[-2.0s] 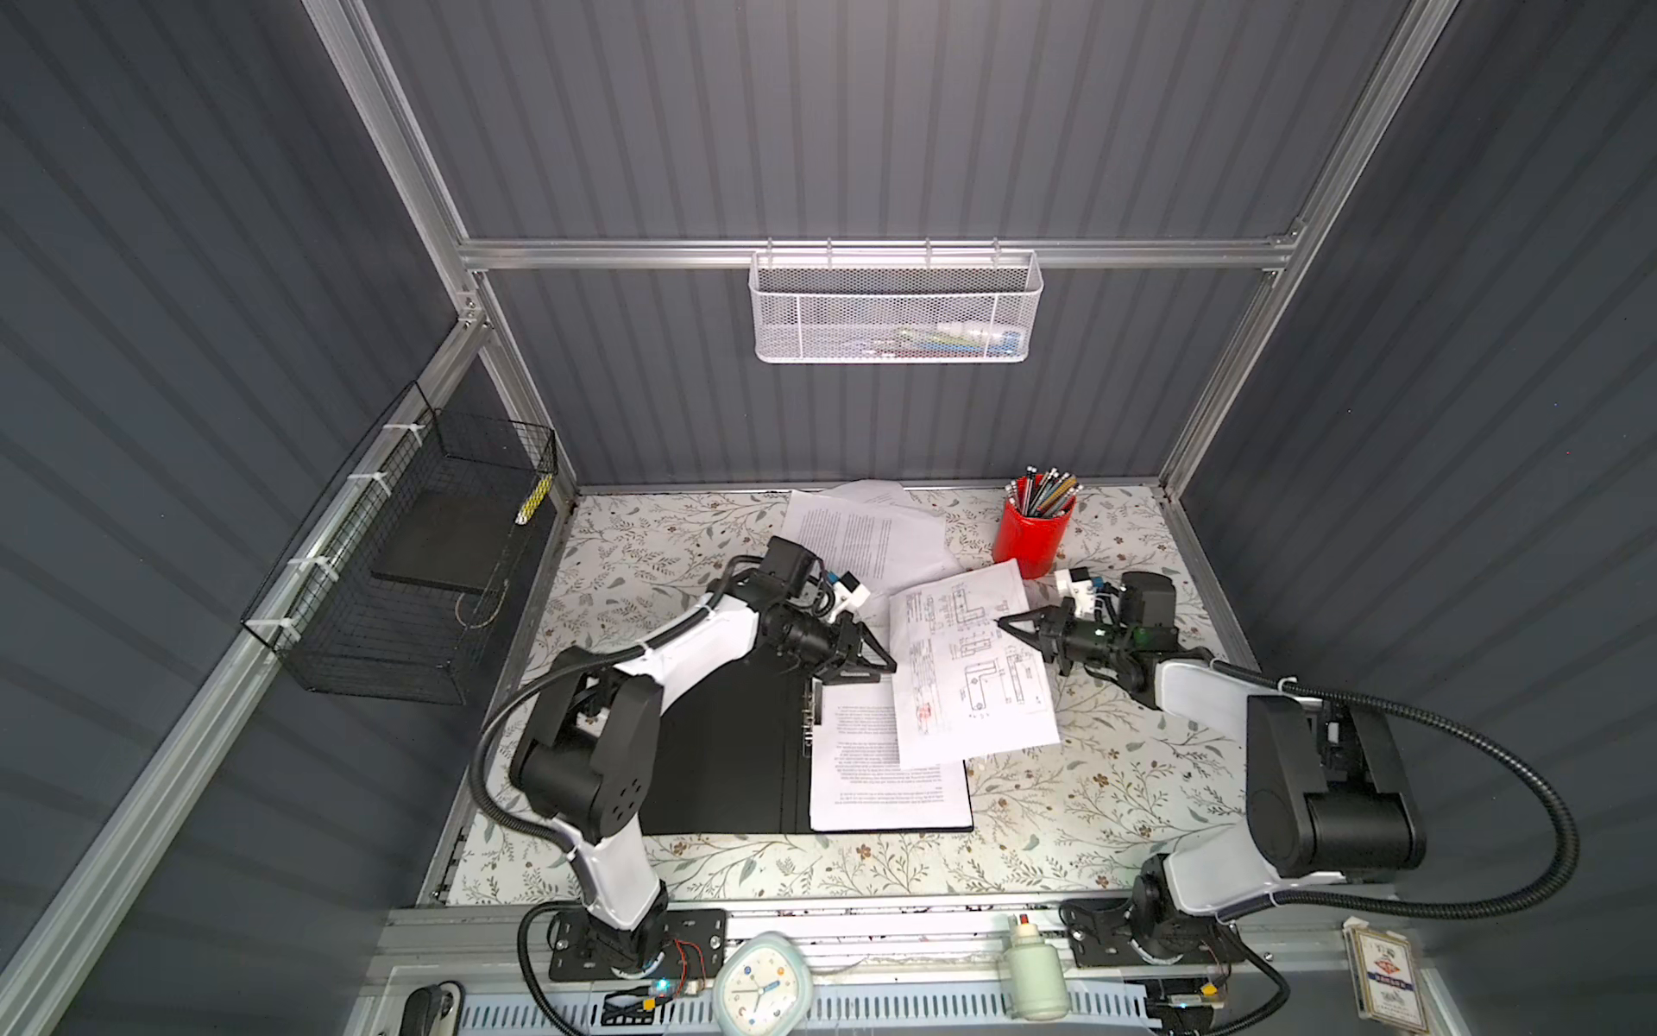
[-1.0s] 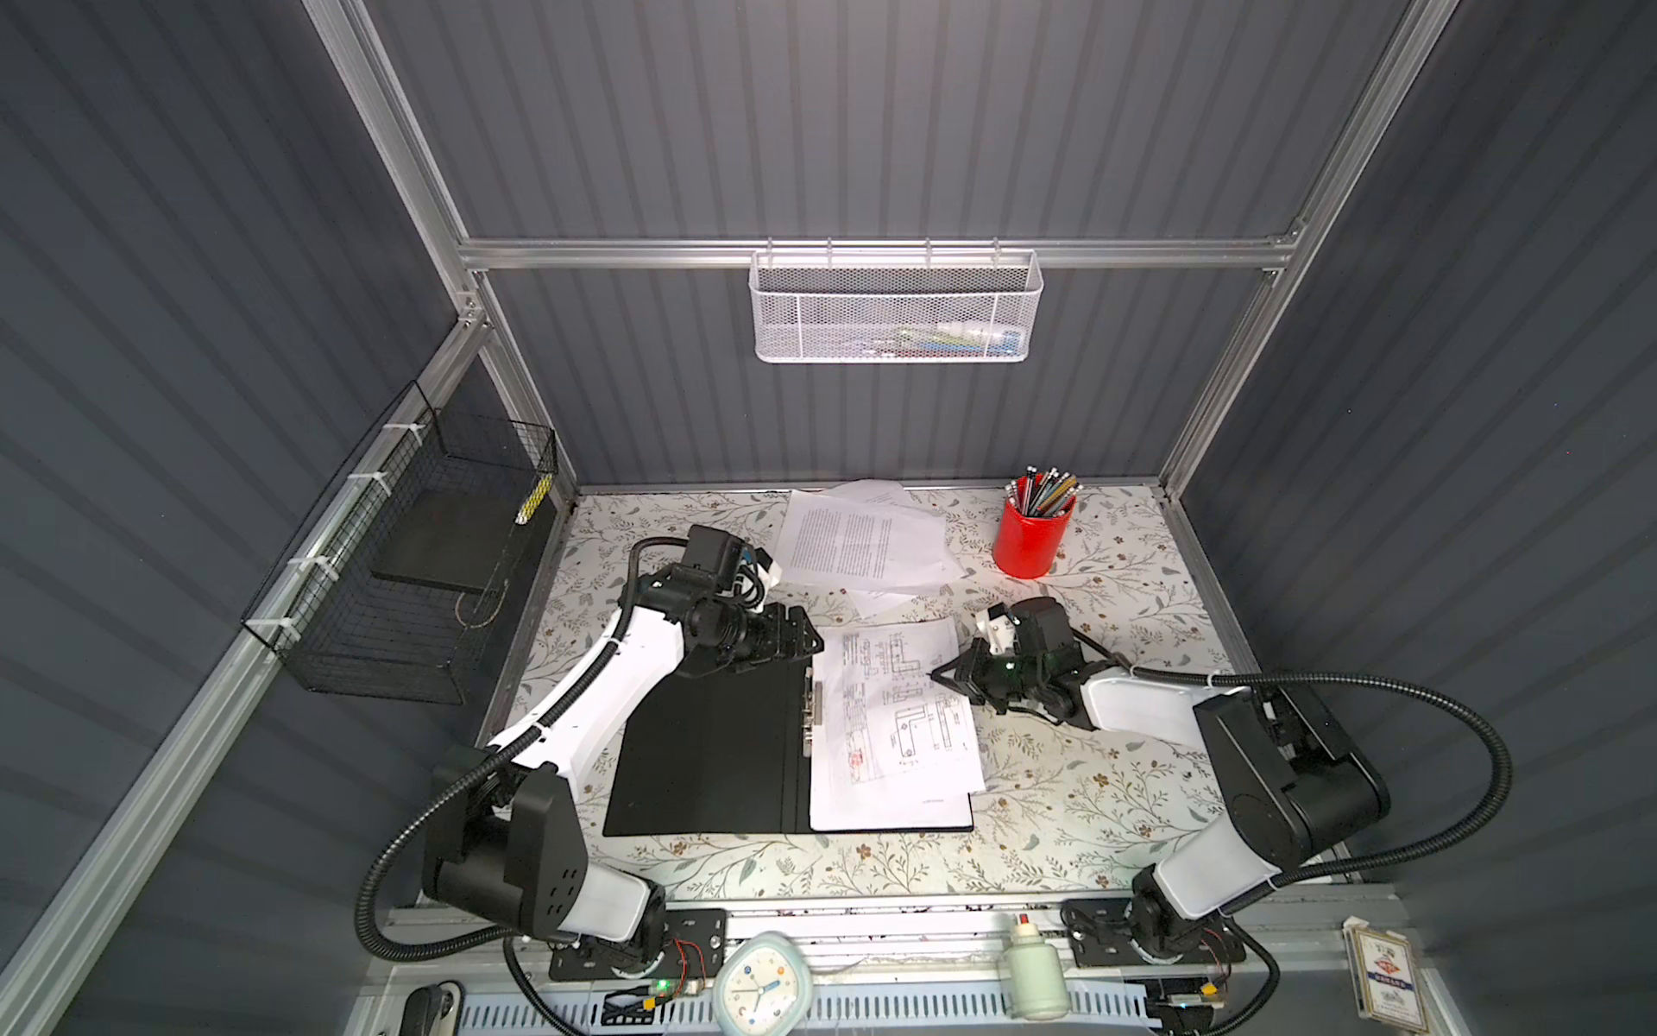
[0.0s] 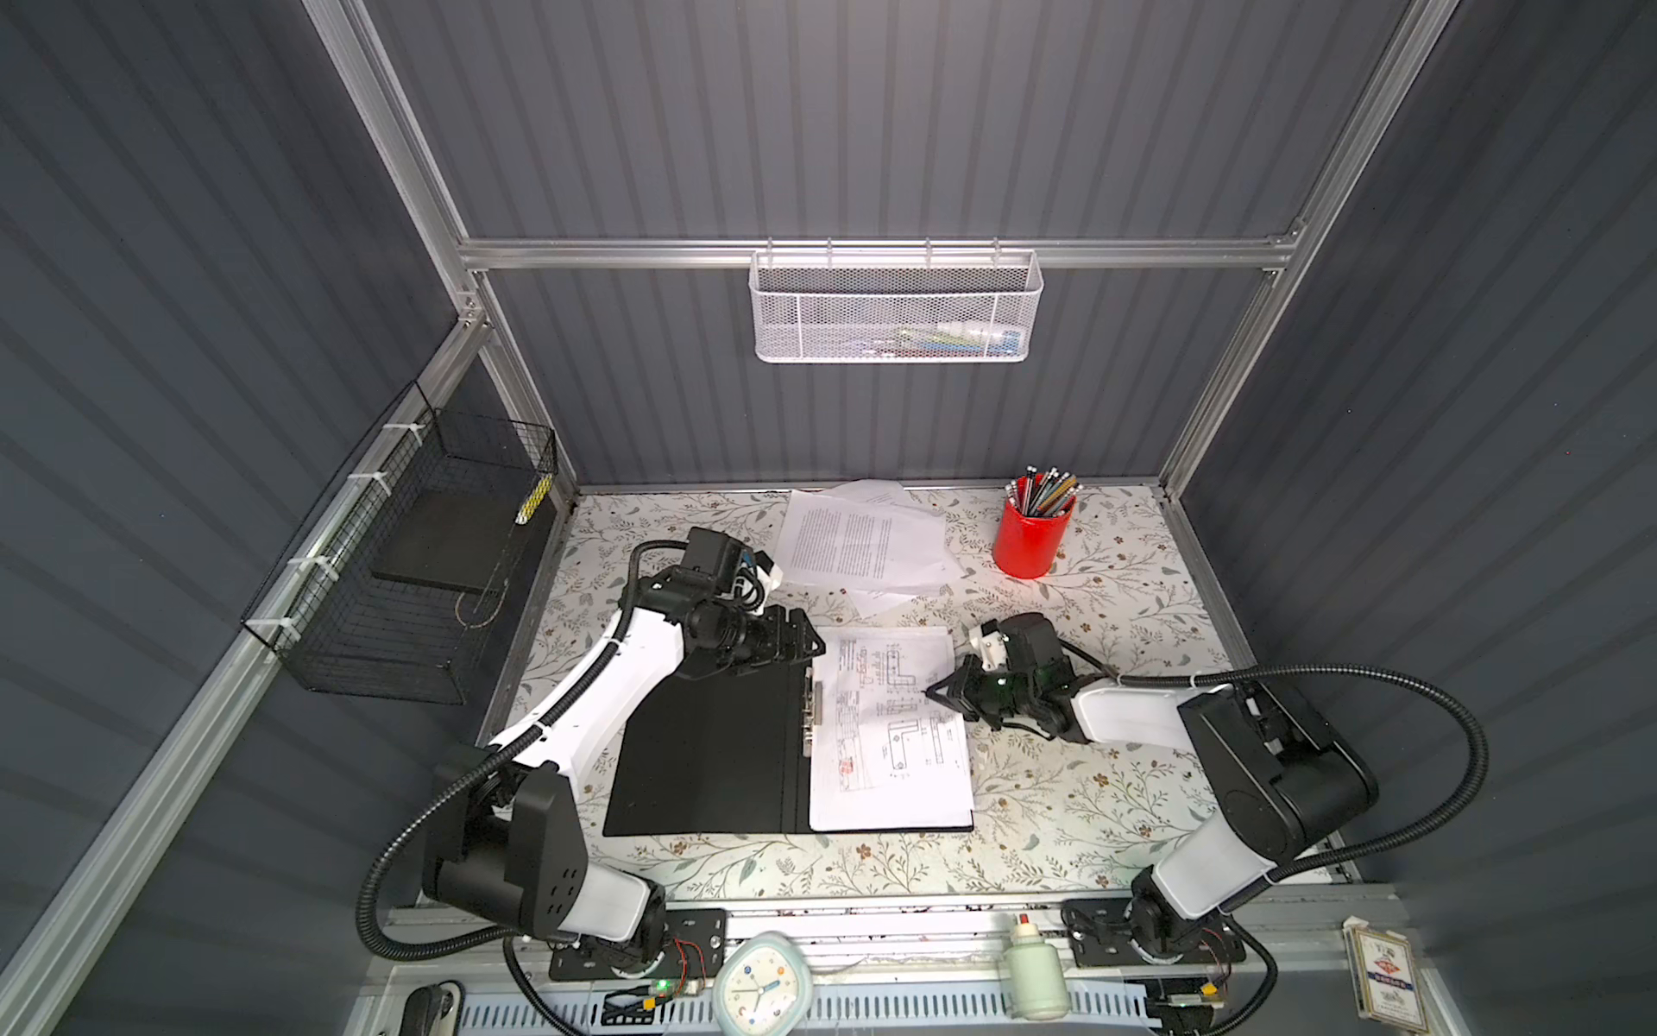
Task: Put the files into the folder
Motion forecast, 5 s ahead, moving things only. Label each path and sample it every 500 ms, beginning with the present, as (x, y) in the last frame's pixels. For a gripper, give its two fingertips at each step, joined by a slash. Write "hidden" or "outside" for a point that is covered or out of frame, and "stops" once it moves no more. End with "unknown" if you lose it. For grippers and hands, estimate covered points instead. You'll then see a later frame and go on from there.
printed text sheet: (865, 546) (865, 546) (865, 546) (865, 546) (865, 546) (865, 546) (865, 546) (866, 547) (872, 551) (886, 553) (898, 592)
robot's left gripper: (778, 659)/(822, 649) (780, 659)/(823, 649) (783, 653)/(827, 639) (782, 650)/(827, 634) (779, 649)/(824, 632) (782, 644)/(826, 627) (782, 642)/(826, 625) (780, 641)/(824, 624) (773, 643)/(818, 627) (756, 639)/(805, 627) (739, 631)/(797, 625)
robot's right gripper: (928, 694)/(929, 695) (923, 695)/(924, 696) (917, 688)/(932, 703) (926, 690)/(959, 718) (930, 631)/(957, 655) (923, 593)/(934, 614) (919, 582)/(928, 604) (922, 581)/(925, 591) (933, 553)/(934, 555) (928, 495)/(929, 497) (918, 545)/(919, 546)

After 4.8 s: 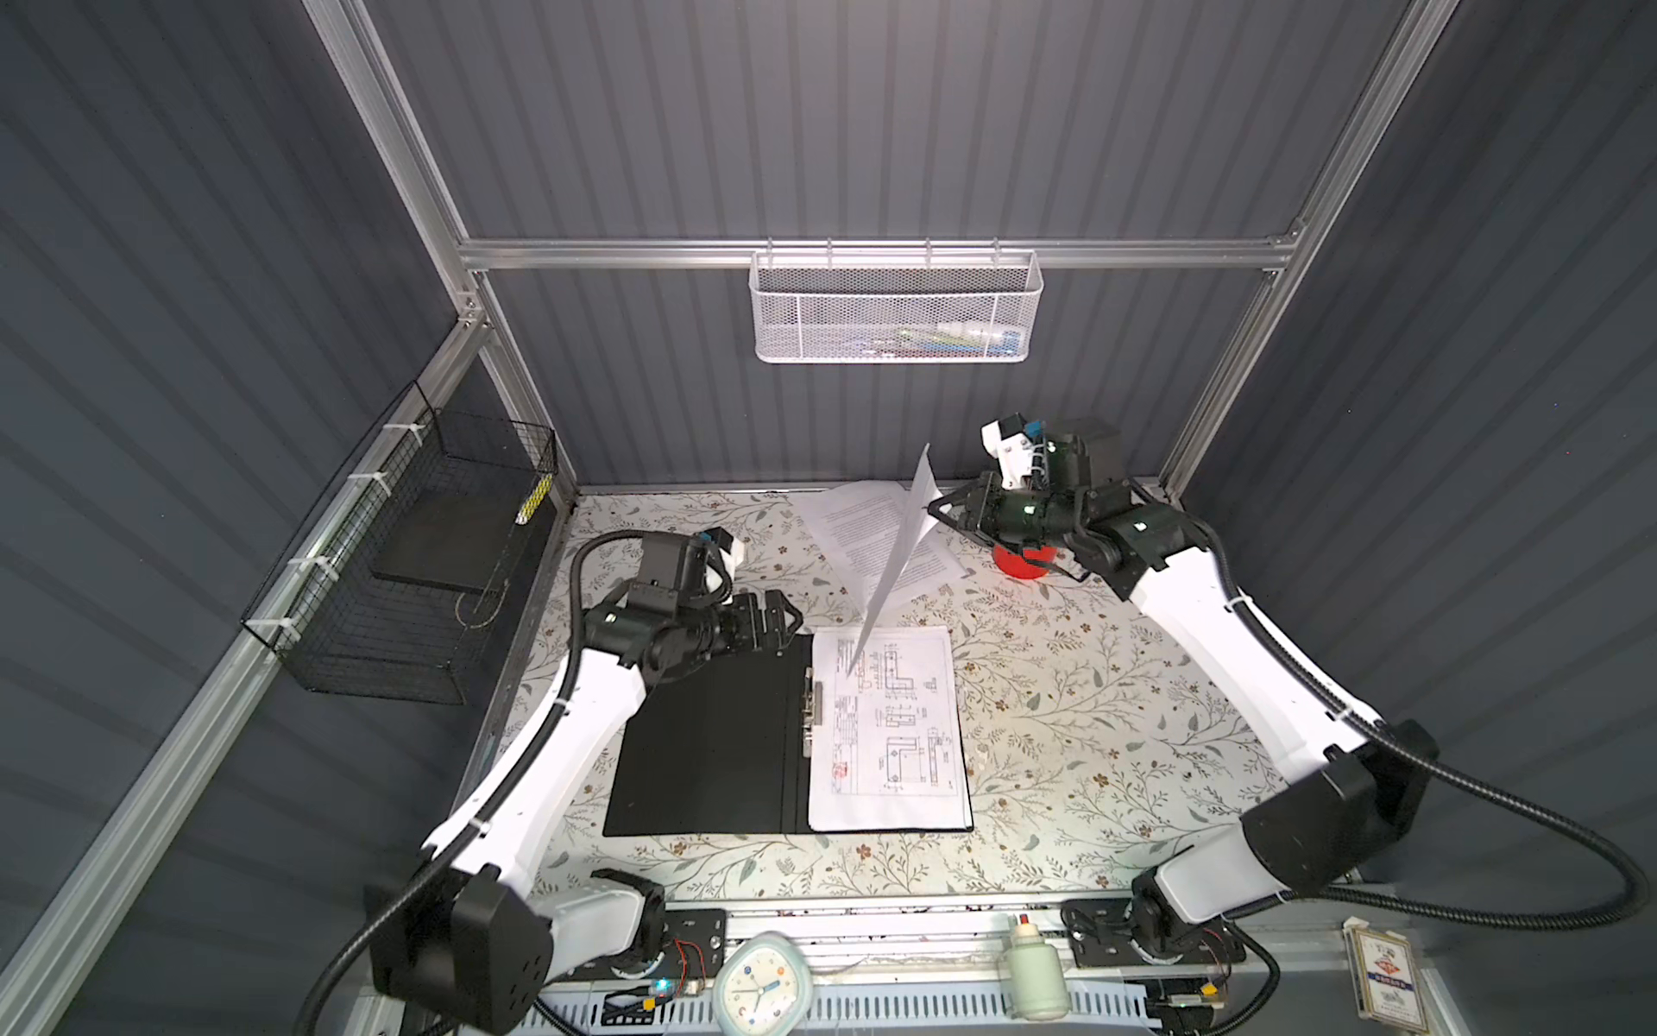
printed text sheet: (896, 554) (901, 636) (892, 701) (883, 716) (883, 711) (885, 722) stops
robot's right gripper: (928, 508)/(930, 509) (904, 596)/(906, 596) (948, 635)/(949, 635) (948, 628)/(950, 628) (931, 631)/(932, 630) (922, 636)/(923, 635) (925, 659)/(926, 658) (921, 635)/(922, 634) stops

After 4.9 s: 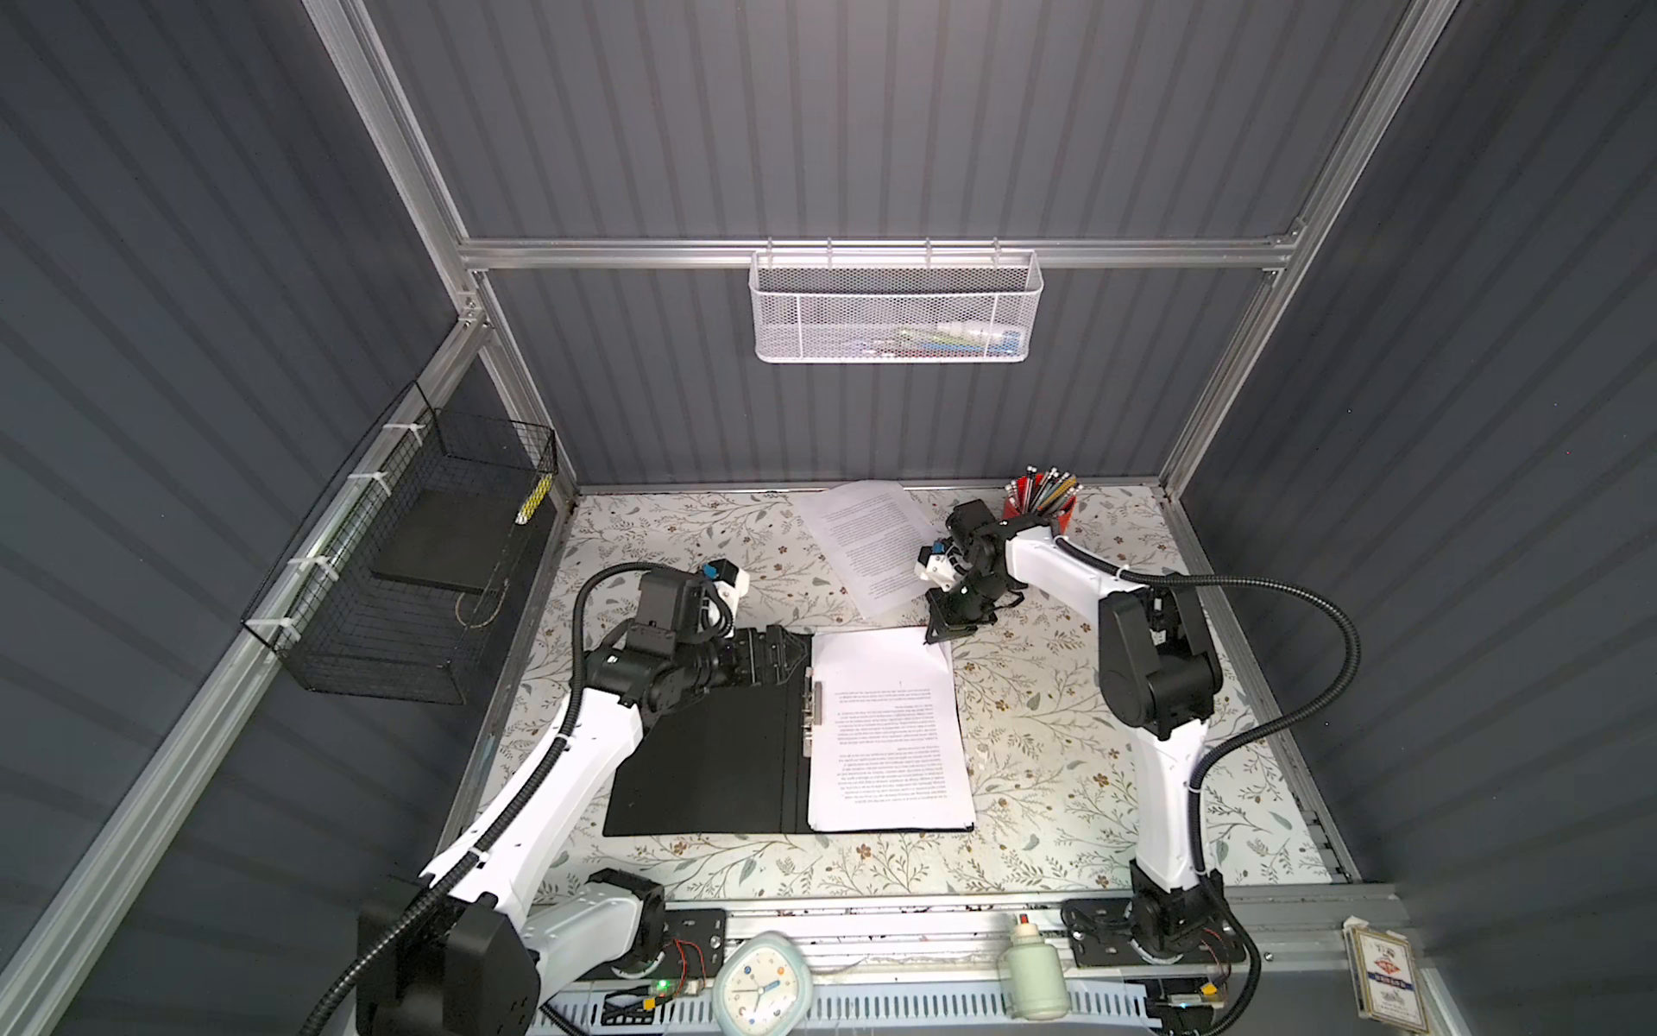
robot's left gripper: (747, 654)/(802, 649) (749, 654)/(804, 650) (766, 630)/(819, 621) (860, 583)/(908, 571) (878, 579)/(923, 564) (851, 595)/(897, 582) stops
robot's right gripper: (927, 641)/(928, 641) (920, 642)/(934, 642) (931, 581)/(985, 581) (951, 553)/(1005, 561) (944, 548)/(993, 563) (929, 549)/(973, 565) (907, 566)/(949, 581) (895, 575)/(933, 593) (875, 559)/(908, 578) (873, 537)/(902, 556) (879, 550)/(898, 562)

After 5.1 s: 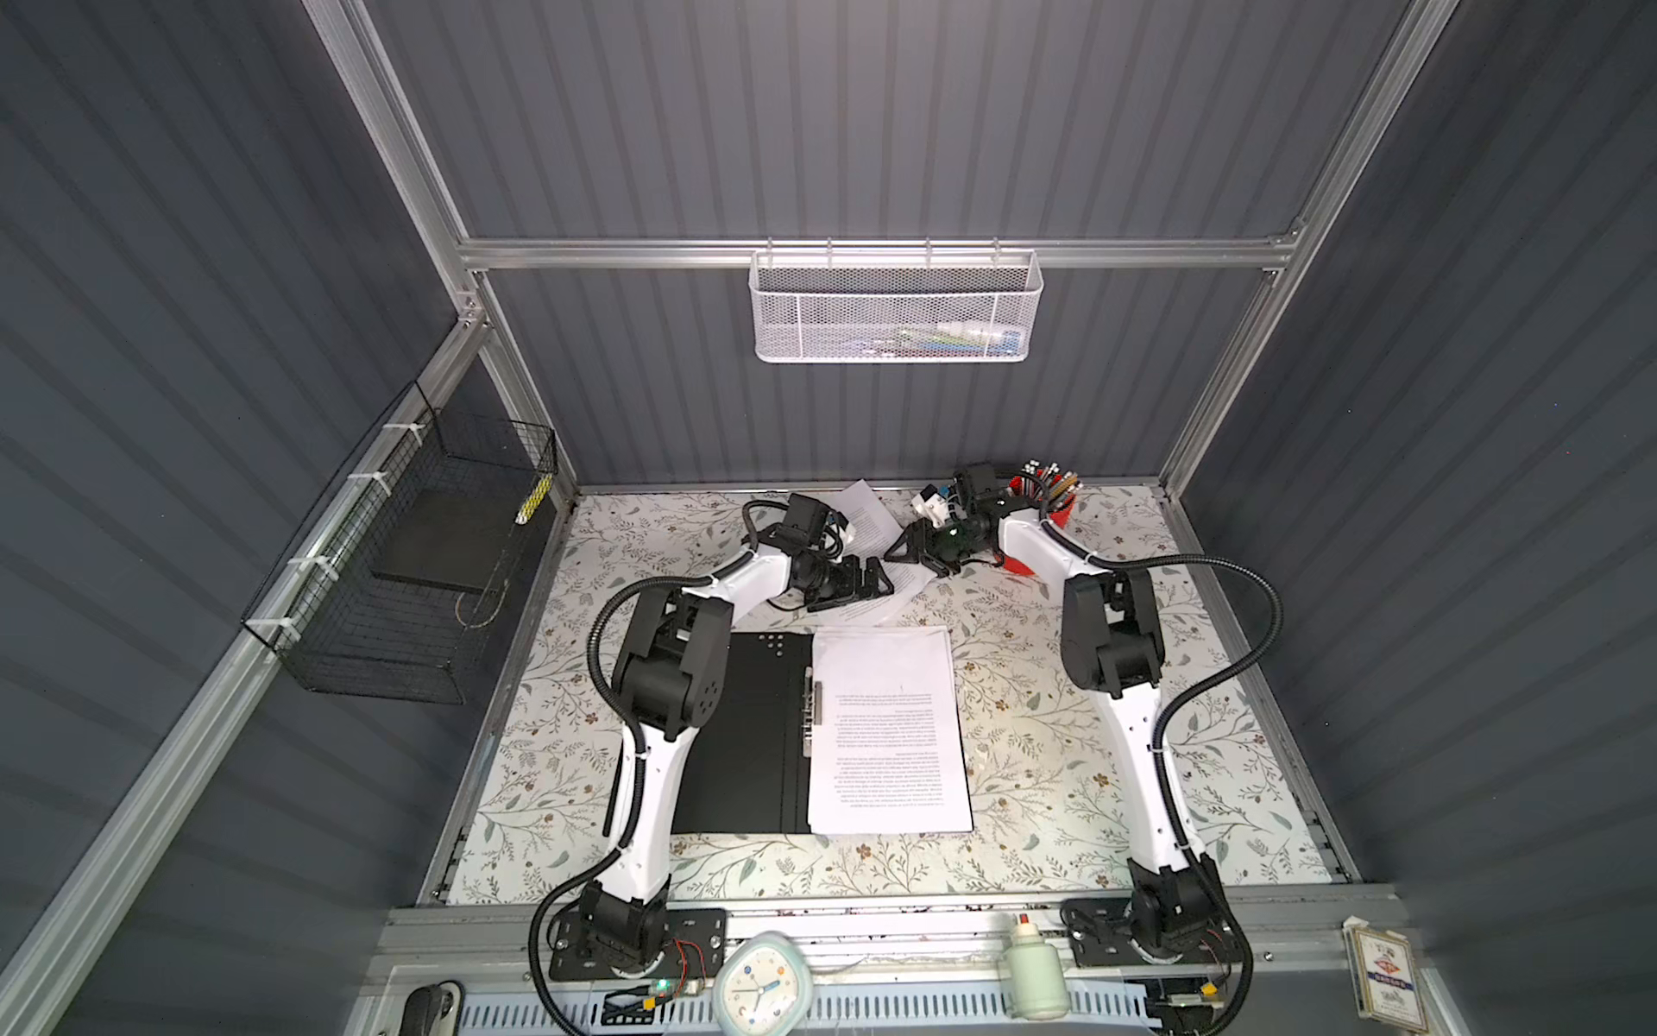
printed text sheet: (860, 554) (875, 541) (911, 487) (914, 614) (918, 662) (898, 707) (893, 720) stops
robot's left gripper: (848, 604)/(892, 594) (835, 606)/(882, 596) (755, 603)/(816, 599) (743, 635)/(806, 632) (749, 644)/(809, 642) (753, 647)/(813, 644) (756, 648)/(816, 645) (757, 648)/(816, 645) (757, 649)/(816, 646) (760, 657)/(819, 653) (761, 672)/(818, 664)
robot's right gripper: (883, 557)/(899, 567) (904, 544)/(905, 545) (907, 474)/(908, 474) (971, 640)/(973, 641) (971, 705)/(972, 706) (949, 721)/(950, 723) (942, 741)/(943, 742) (937, 751)/(942, 756) (930, 748)/(971, 781) (958, 674)/(1006, 703) (942, 646)/(979, 664)

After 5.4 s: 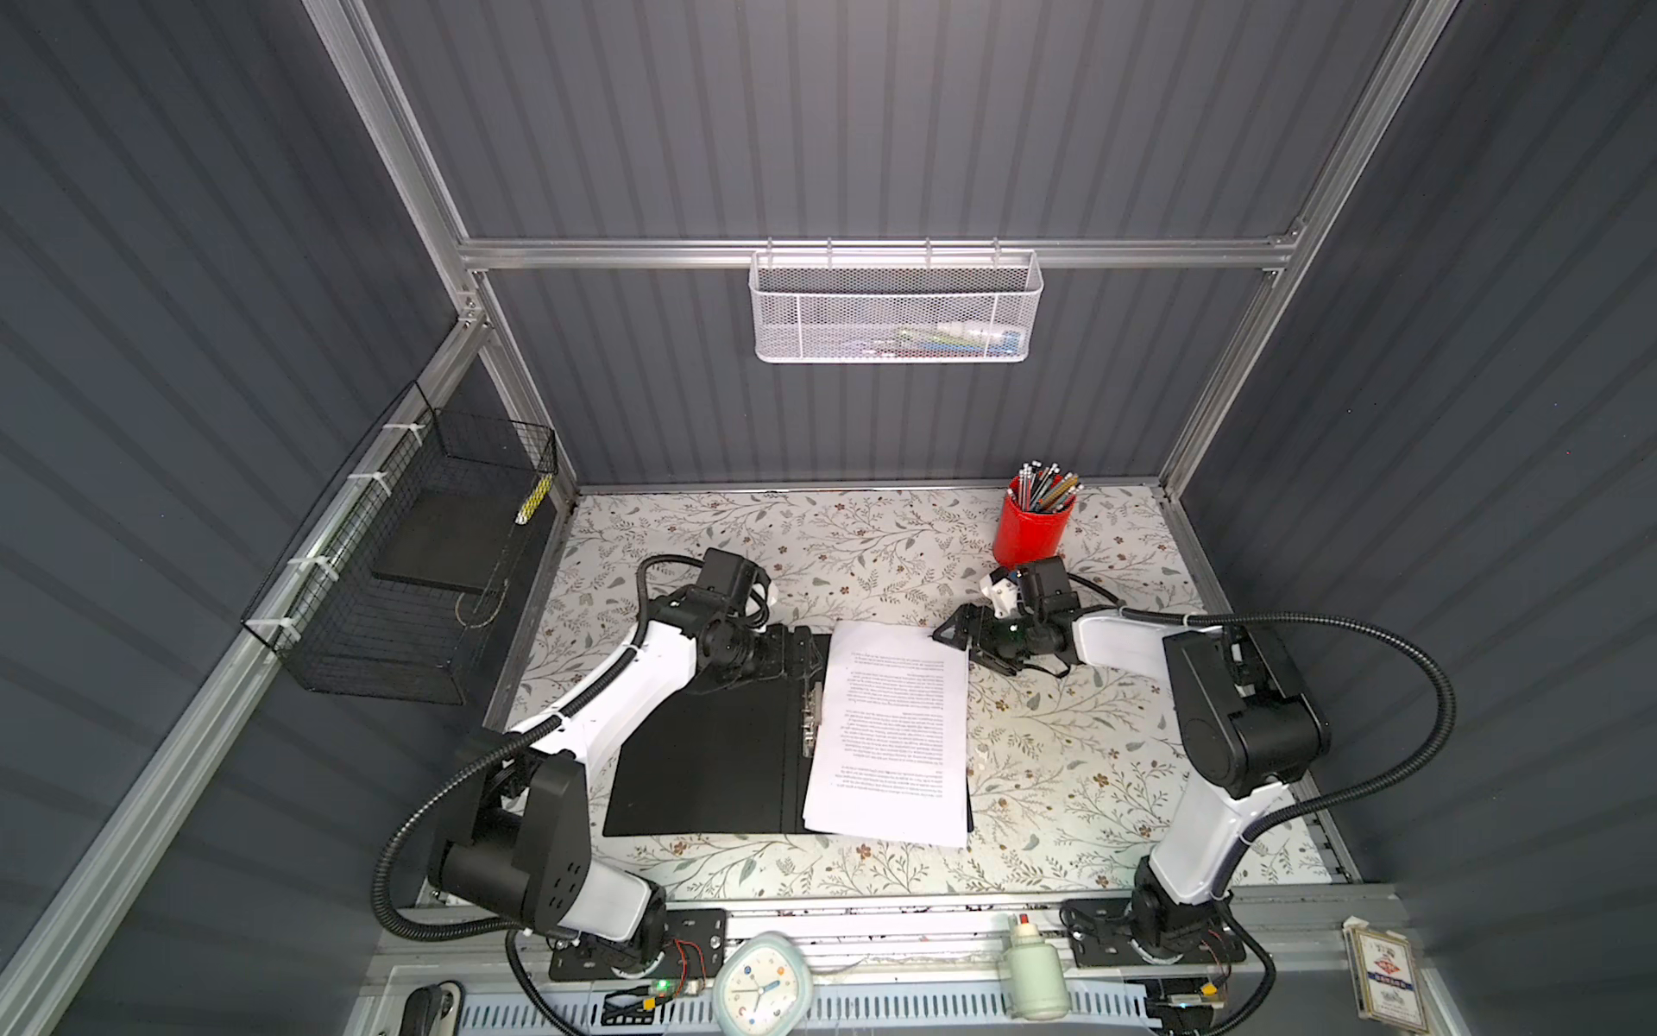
printed text sheet: (891, 730) (891, 730) (889, 730) (887, 730) (884, 726) (883, 720) (884, 722) (886, 725) (886, 725) (898, 725) (937, 705)
black folder: (790, 730) (790, 730) (790, 732) (790, 733) (790, 733) (790, 733) (790, 733) (790, 733) (790, 733) (802, 730) (848, 717)
robot's left gripper: (760, 672)/(818, 663) (759, 666)/(817, 657) (758, 666)/(816, 657) (756, 667)/(814, 657) (755, 667)/(813, 657) (755, 667)/(813, 657) (743, 667)/(797, 647) (631, 698)/(679, 654) (612, 725)/(659, 679) (624, 720)/(669, 674) (683, 711)/(730, 671)
robot's right gripper: (934, 636)/(967, 655) (932, 630)/(955, 649) (939, 642)/(950, 650) (941, 646)/(942, 647) (935, 641)/(937, 642) (927, 632)/(928, 633) (918, 625)/(931, 637) (941, 625)/(974, 648) (945, 680)/(983, 709) (936, 674)/(968, 705) (972, 631)/(1000, 668)

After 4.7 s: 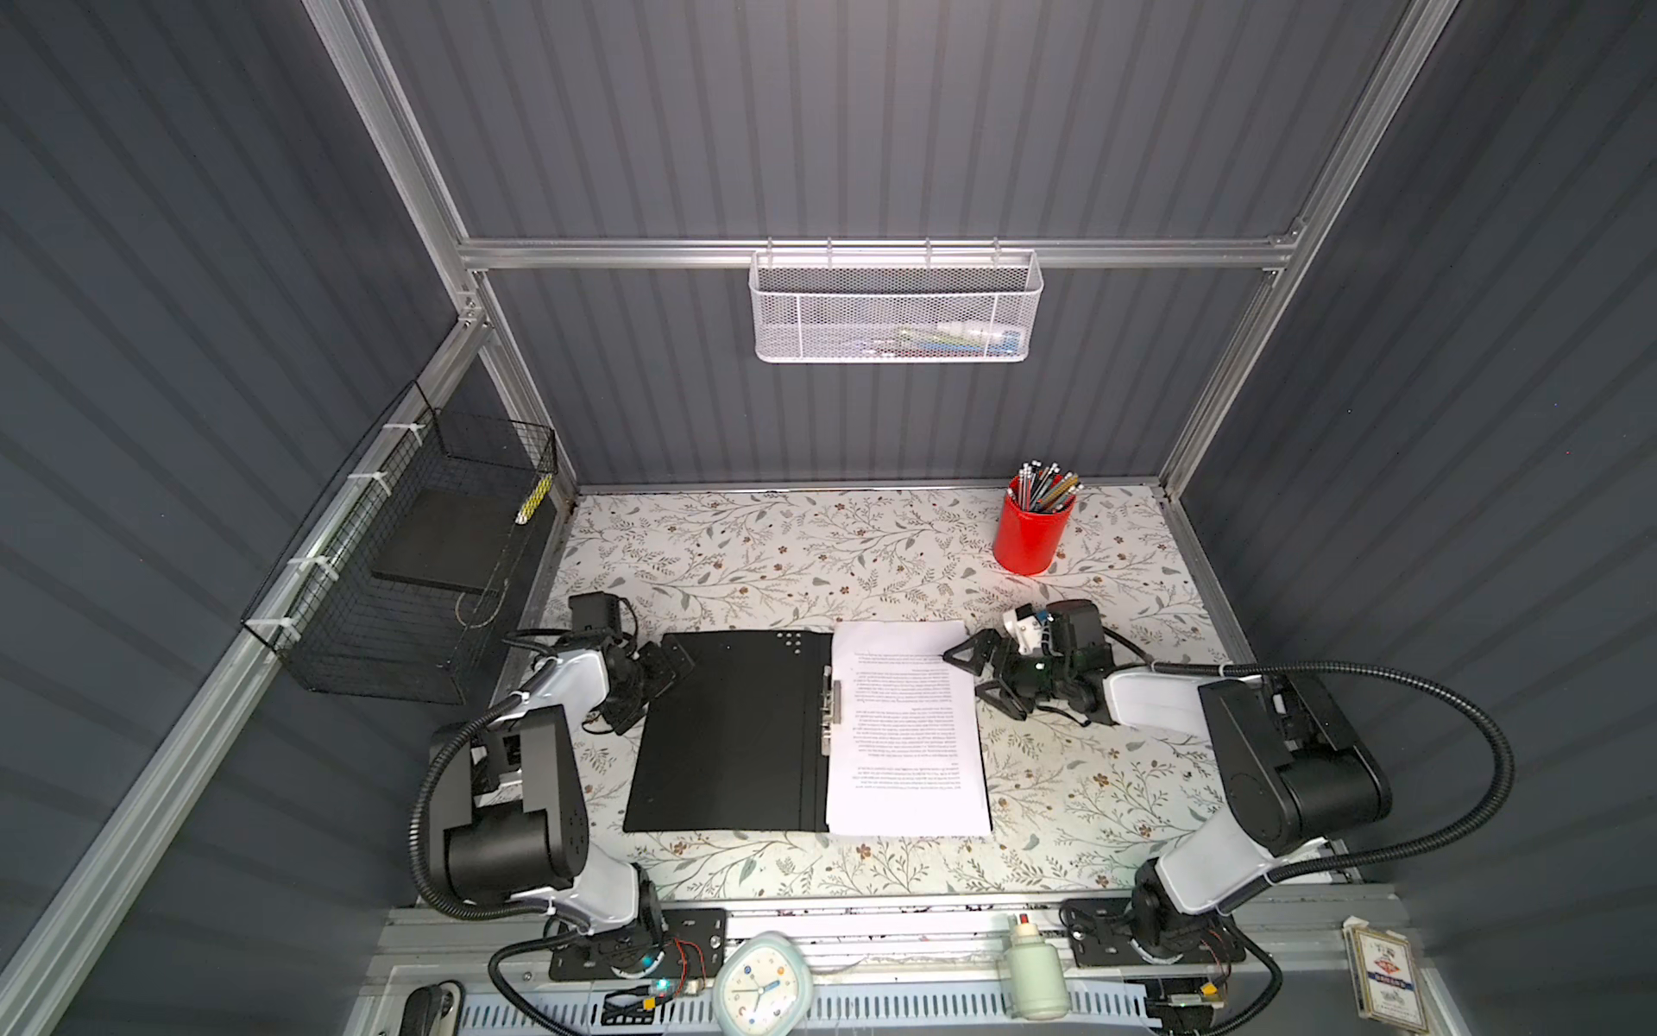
printed text sheet: (906, 725) (958, 692) stops
black folder: (810, 728) (873, 710) stops
robot's left gripper: (648, 712)/(695, 671) (703, 712)/(751, 675) (673, 703)/(721, 661) (781, 670)/(824, 638) (772, 688)/(817, 658) stops
robot's right gripper: (945, 658)/(975, 692) (982, 612)/(1011, 648) (991, 598)/(1033, 627) (861, 602)/(895, 609) (843, 635)/(877, 642) (841, 642)/(872, 650) (835, 639)/(861, 648) (855, 664)/(882, 670) (871, 653)/(912, 668) (912, 646)/(954, 683) (879, 667)/(896, 690)

